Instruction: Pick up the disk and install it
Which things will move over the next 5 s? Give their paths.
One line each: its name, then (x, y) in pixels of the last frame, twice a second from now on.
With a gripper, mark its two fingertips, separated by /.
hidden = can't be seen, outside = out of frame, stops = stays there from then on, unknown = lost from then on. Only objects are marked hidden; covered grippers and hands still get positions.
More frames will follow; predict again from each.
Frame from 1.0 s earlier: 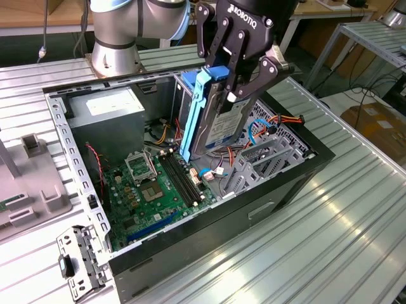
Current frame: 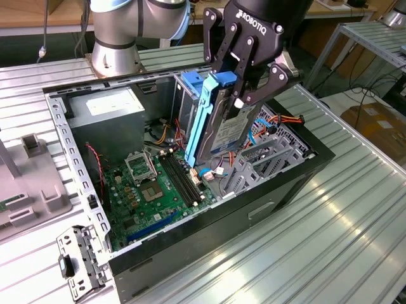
hard disk in blue caddy: (225, 116) (229, 119) (233, 122) (237, 125) (240, 128) (244, 130) (248, 132) (252, 133) (256, 135) (260, 137) (264, 138)
gripper: (217, 102)/(230, 116) (221, 105)/(234, 119) (226, 108)/(239, 122) (230, 110)/(243, 124) (233, 112)/(247, 126) (237, 113)/(250, 128) (240, 115)/(254, 129) (244, 116)/(258, 130) (247, 117)/(261, 132) (251, 119)/(264, 133) (254, 120)/(269, 135)

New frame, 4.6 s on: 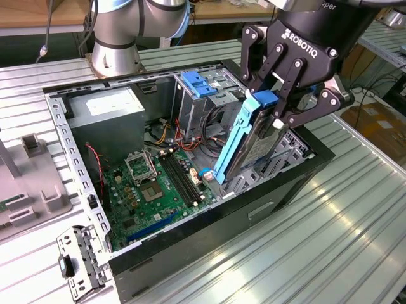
hard disk in blue caddy: (261, 137) (265, 138) (269, 139) (274, 141) (277, 142) (282, 142) (285, 143) (289, 143) (293, 144) (298, 143) (302, 142)
gripper: (251, 119)/(265, 133) (256, 120)/(270, 135) (259, 121)/(273, 136) (265, 123)/(279, 137) (268, 123)/(283, 138) (272, 124)/(287, 139) (276, 125)/(290, 139) (279, 125)/(294, 140) (283, 126)/(298, 141) (287, 125)/(302, 140) (291, 123)/(306, 137)

